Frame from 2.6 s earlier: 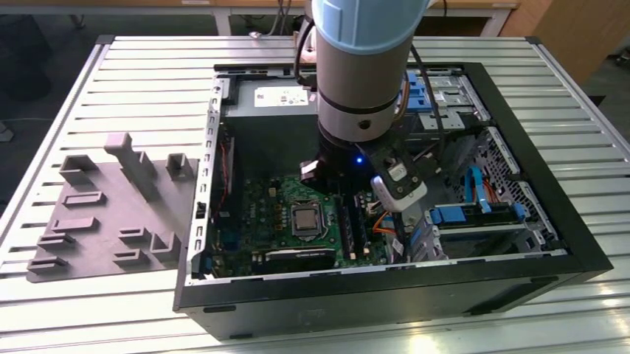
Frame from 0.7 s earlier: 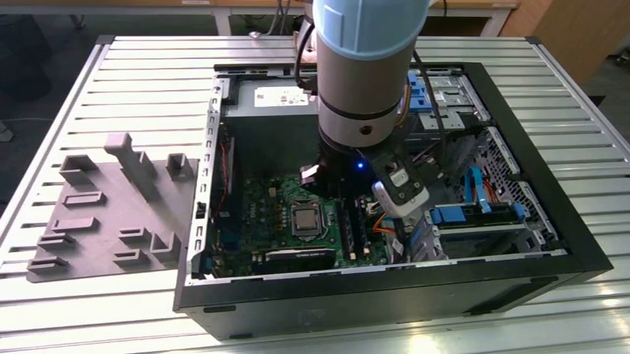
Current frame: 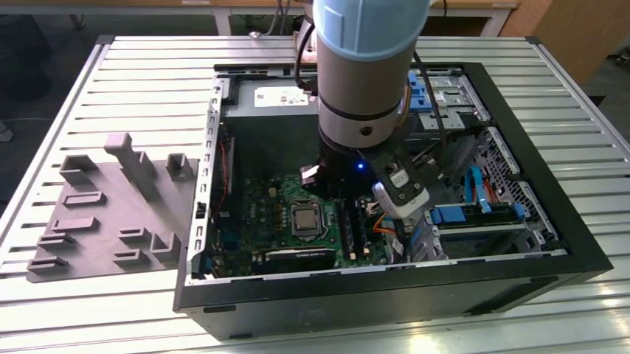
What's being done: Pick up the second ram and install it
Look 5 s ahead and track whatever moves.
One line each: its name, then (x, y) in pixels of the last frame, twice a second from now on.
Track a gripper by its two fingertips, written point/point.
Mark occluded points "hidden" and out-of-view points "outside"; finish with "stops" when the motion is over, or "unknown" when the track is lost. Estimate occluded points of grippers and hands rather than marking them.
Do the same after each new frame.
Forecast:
gripper: (348, 206)/(347, 206) (348, 208)/(348, 208) (349, 213)/(349, 213) (349, 215)/(349, 215) (350, 215)/(350, 215) (352, 216)/(352, 216) stops

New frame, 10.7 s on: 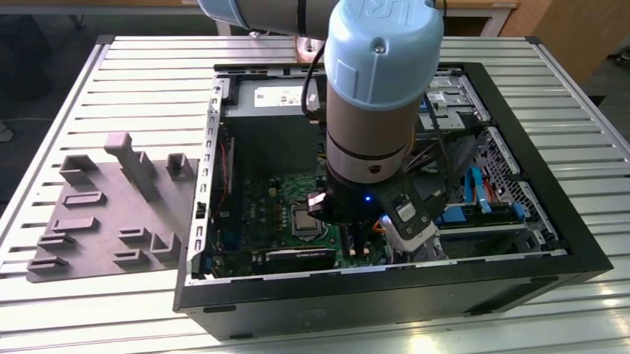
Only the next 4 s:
gripper: (353, 229)/(352, 229) (353, 229)/(352, 229) (353, 227)/(353, 227) (355, 223)/(354, 223) (355, 222)/(354, 222) (354, 221)/(354, 221) (353, 216)/(353, 216) stops

